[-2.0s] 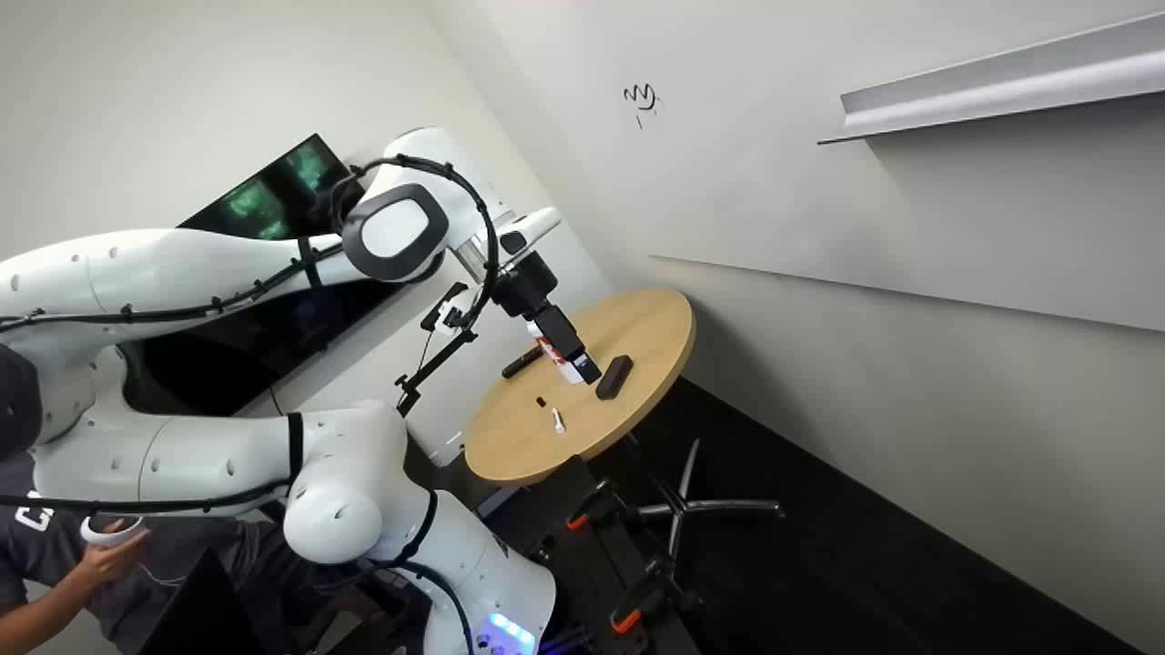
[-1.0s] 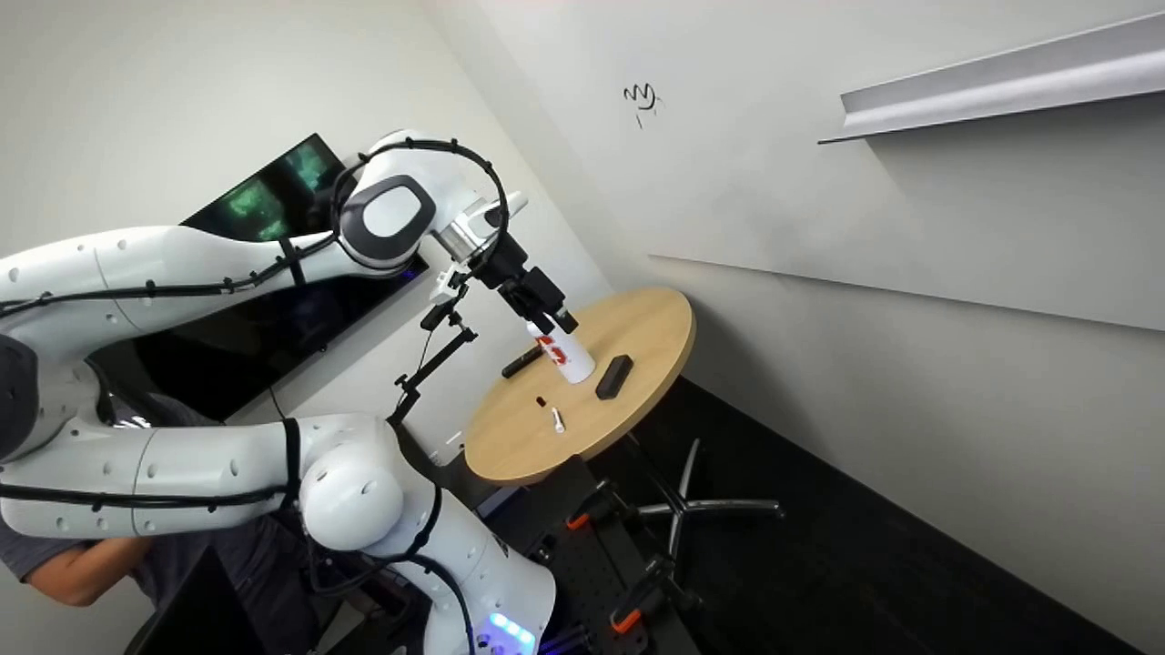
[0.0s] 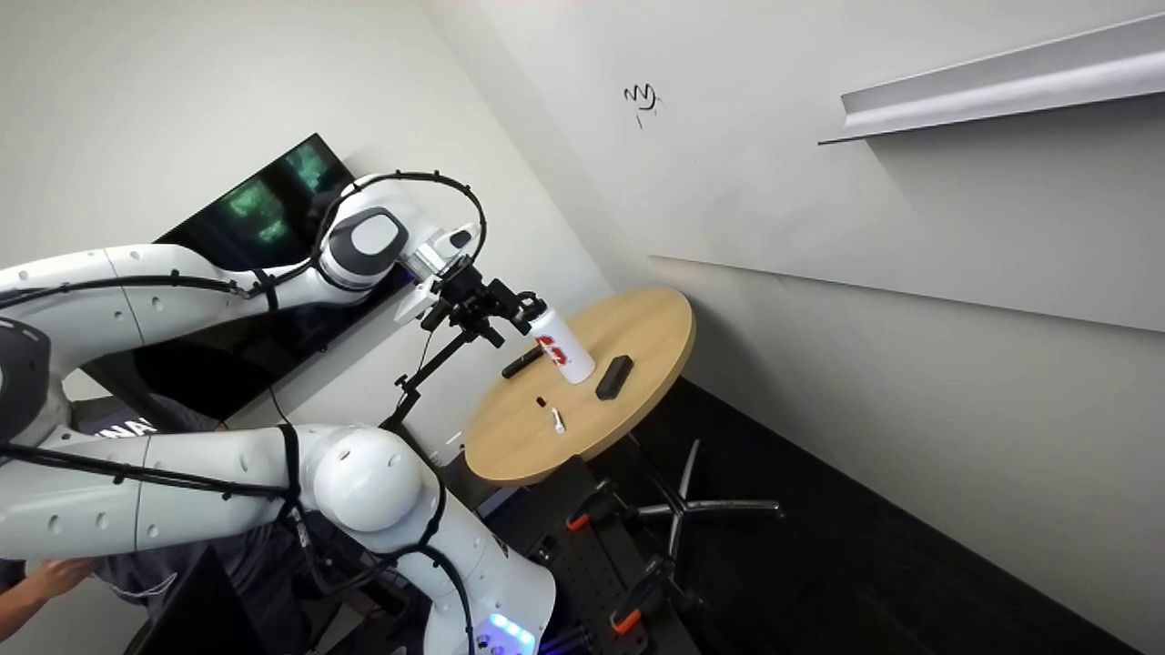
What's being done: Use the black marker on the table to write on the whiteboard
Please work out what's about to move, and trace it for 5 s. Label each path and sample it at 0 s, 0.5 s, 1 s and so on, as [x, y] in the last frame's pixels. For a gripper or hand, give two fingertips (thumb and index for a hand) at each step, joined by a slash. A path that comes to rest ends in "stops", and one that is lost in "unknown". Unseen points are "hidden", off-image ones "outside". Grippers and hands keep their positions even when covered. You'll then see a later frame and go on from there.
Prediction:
white VR controller: hidden [173, 511] [99, 494] [74, 492] [107, 506] [124, 513] [114, 520] [105, 522] [101, 529] [85, 524] [59, 511]
operator's hand: [64, 560]/[96, 560] [144, 526]/[174, 515] [97, 499]/[129, 483] [73, 498]/[105, 480] [106, 511]/[138, 491] [120, 520]/[155, 500] [112, 526]/[147, 505] [103, 527]/[136, 509] [98, 535]/[131, 519] [80, 532]/[114, 517] [54, 521]/[88, 507]
gripper: [529, 331]/[503, 343] [523, 334]/[496, 356] [533, 350]/[505, 373] [532, 349]/[506, 373] [542, 370]/[518, 398] [550, 391]/[525, 418] [555, 404]/[529, 427] [560, 402]/[534, 425] [566, 404]/[540, 427] [570, 409]/[547, 429] [563, 418]/[554, 425]

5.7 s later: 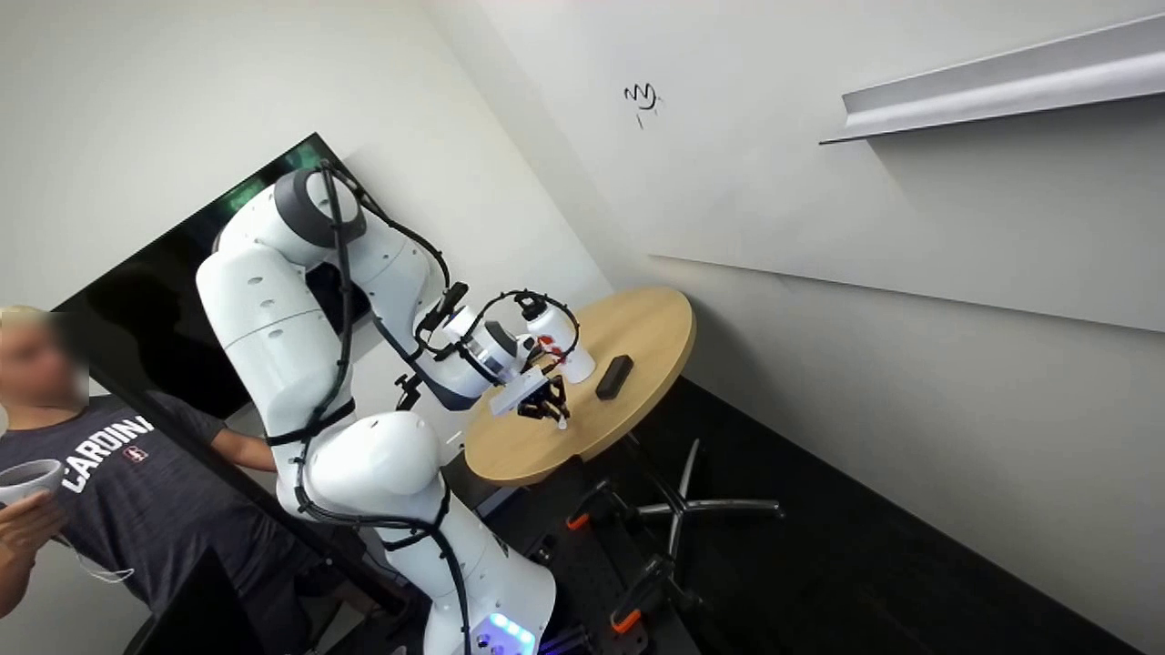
white marker with black tip: [559, 418] [549, 383] [536, 367] [556, 327] [583, 274] [604, 248] [636, 224] [668, 195] [676, 191] [692, 189] [708, 185]
white VR controller: [26, 495] [31, 479] [130, 518] [136, 521] [144, 523] [156, 509] [186, 521] [174, 510] [154, 503] [154, 519] [158, 512]
operator's hand: [18, 506]/[53, 495] [28, 492]/[45, 485] [124, 526]/[155, 521] [123, 530]/[150, 531] [134, 531]/[164, 529] [152, 516]/[185, 505] [182, 530]/[213, 521] [168, 519]/[199, 512] [149, 514]/[180, 503] [149, 530]/[179, 516] [155, 523]/[184, 510]
gripper: [567, 415]/[561, 419] [556, 376]/[551, 380] [542, 371]/[537, 376] [559, 325]/[555, 329] [594, 265]/[591, 269] [596, 263]/[594, 267] [638, 229]/[635, 232] [671, 200]/[668, 204] [676, 197]/[672, 201] [697, 194]/[693, 199] [711, 189]/[707, 194]

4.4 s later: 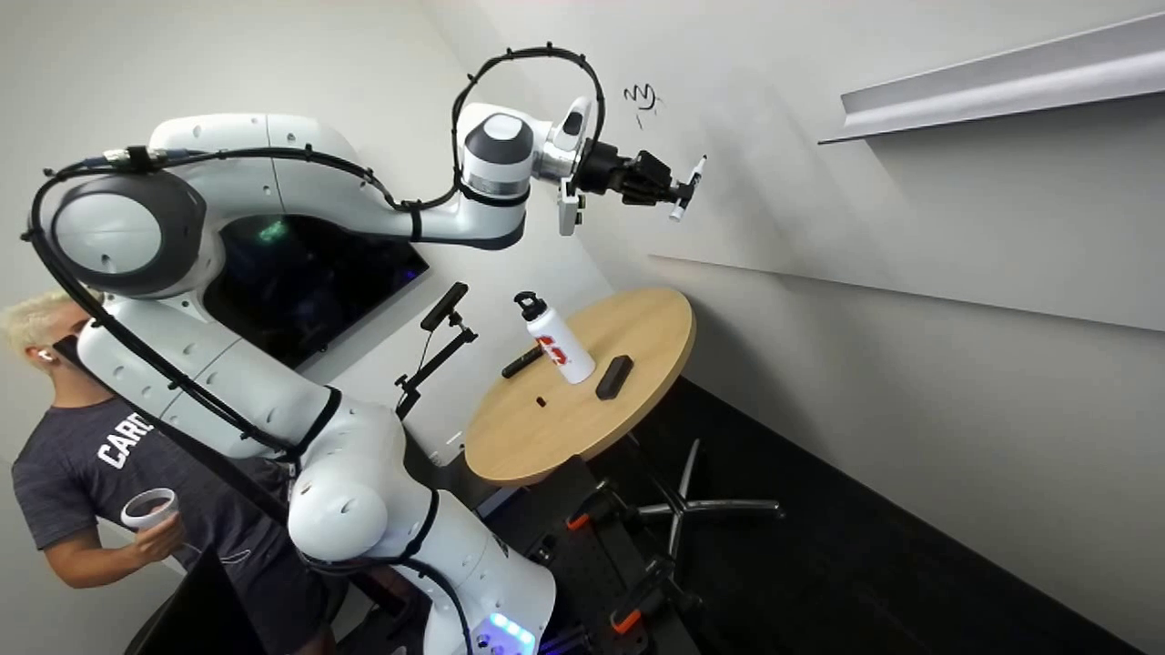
white marker with black tip: [688, 189] [707, 186] [707, 179] [705, 172] [704, 169] [701, 176] [709, 191] [715, 198] [717, 190] [716, 179] [716, 165]
white VR controller: [153, 520] [158, 514] [158, 508] [158, 503] [162, 500] [177, 504] [185, 507] [187, 506] [178, 502] [163, 501] [164, 507]
operator's hand: [147, 531]/[178, 517] [154, 524]/[183, 512] [155, 519]/[184, 506] [155, 513]/[185, 499] [158, 510]/[189, 497] [172, 513]/[203, 503] [178, 517]/[210, 508] [180, 516]/[211, 507] [172, 511]/[203, 502] [158, 511]/[189, 502] [156, 520]/[187, 509]
gripper: [691, 194]/[687, 199] [711, 192]/[706, 197] [711, 179]/[707, 184] [715, 171]/[710, 177] [705, 172]/[701, 177] [705, 180]/[700, 186] [711, 197]/[706, 202] [719, 206]/[714, 211] [719, 198]/[714, 203] [717, 186]/[713, 192] [719, 167]/[715, 174]

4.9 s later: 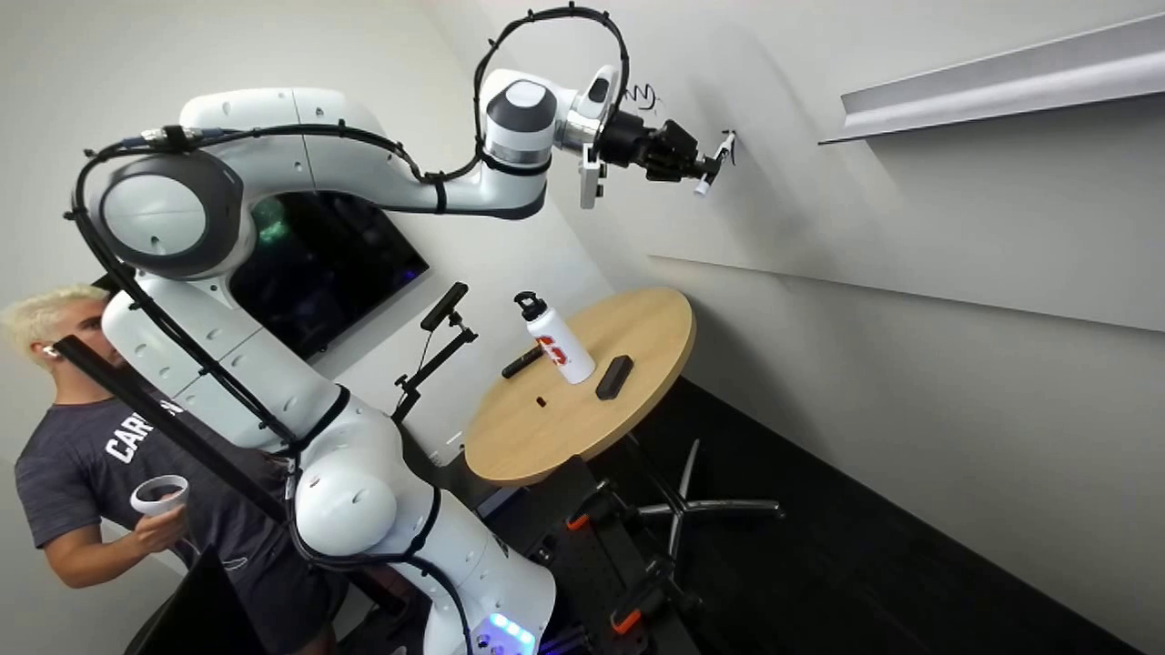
white marker with black tip: [715, 166] [723, 159] [732, 167] [737, 181] [736, 190] [729, 195] [722, 191] [716, 179] [711, 160] [717, 156] [725, 164]
white VR controller: [162, 506] [174, 515] [187, 517] [196, 515] [200, 509] [199, 500] [187, 494] [168, 488] [168, 498] [183, 505] [192, 502]
operator's hand: [155, 519]/[186, 508] [167, 526]/[198, 519] [180, 528]/[211, 520] [189, 523]/[220, 517] [193, 516]/[224, 510] [192, 507]/[225, 500] [181, 501]/[214, 494] [163, 495]/[196, 486] [162, 506]/[195, 497] [175, 513]/[207, 506] [185, 509]/[216, 502]
gripper: [718, 169]/[714, 175] [726, 164]/[723, 170] [734, 172]/[730, 178] [739, 186]/[735, 192] [739, 196]/[734, 202] [731, 198]/[726, 205] [726, 195]/[722, 203] [720, 182]/[715, 190] [711, 157]/[707, 166] [721, 156]/[717, 165] [730, 169]/[726, 178]

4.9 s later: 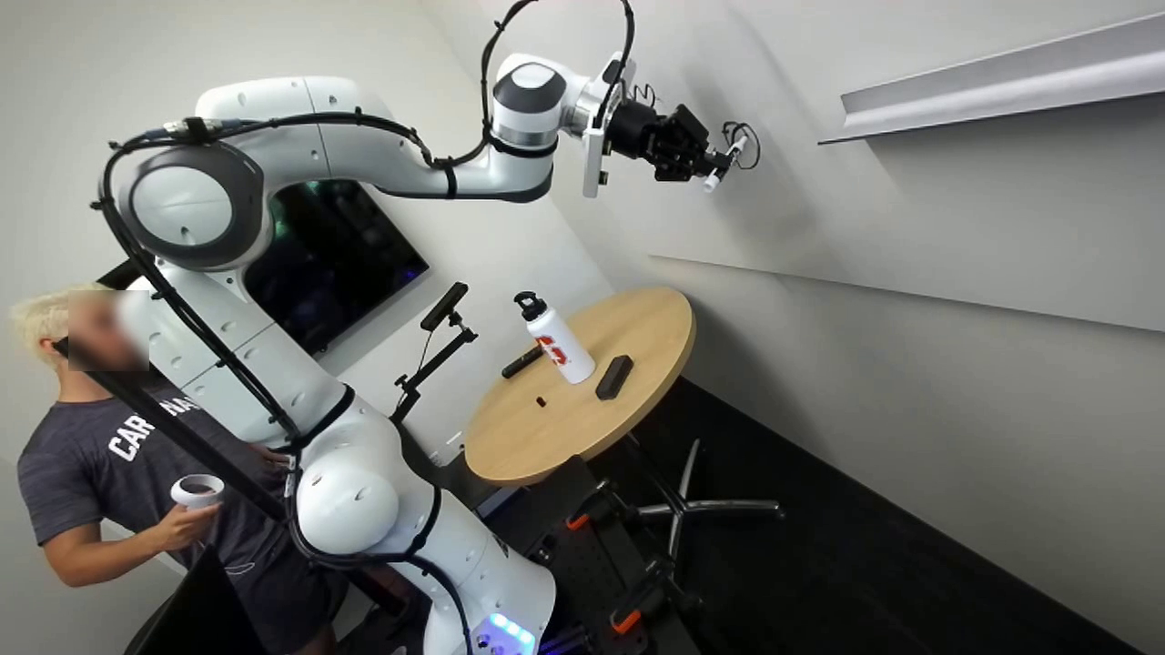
white marker with black tip: [726, 162] [720, 168] [714, 175] [693, 178] [659, 224] [642, 250] [633, 257] [583, 319] [549, 353] [541, 368] [531, 406]
white VR controller: [195, 504] [185, 496] [175, 488] [136, 490] [123, 490] [119, 513] [86, 529] [46, 524] [47, 519] [118, 525] [143, 532]
operator's hand: [187, 511]/[218, 504] [178, 503]/[210, 495] [169, 495]/[202, 486] [129, 495]/[164, 490] [116, 493]/[152, 487] [111, 520]/[145, 514] [78, 537]/[113, 528] [44, 530]/[80, 514] [37, 529]/[70, 519] [106, 533]/[140, 530] [133, 539]/[168, 536]
gripper: [729, 166]/[725, 175] [726, 177]/[722, 186] [717, 174]/[713, 183] [704, 167]/[700, 176] [664, 233]/[660, 241] [644, 249]/[640, 257] [641, 253]/[637, 261] [588, 316]/[583, 324] [548, 354]/[543, 361] [549, 364]/[544, 371] [536, 407]/[531, 414]

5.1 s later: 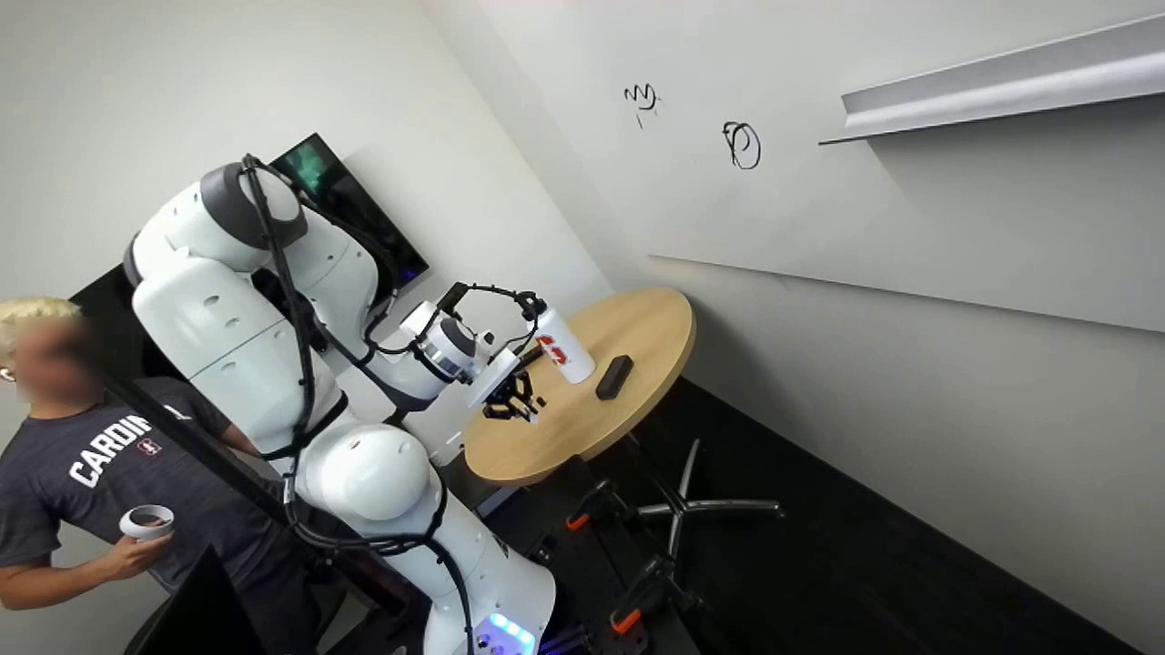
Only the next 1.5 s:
white VR controller: [146, 533] [146, 533] [86, 519] [36, 500]
operator's hand: [137, 540]/[171, 537] [138, 540]/[174, 532] [82, 527]/[121, 513] [31, 508]/[71, 491]

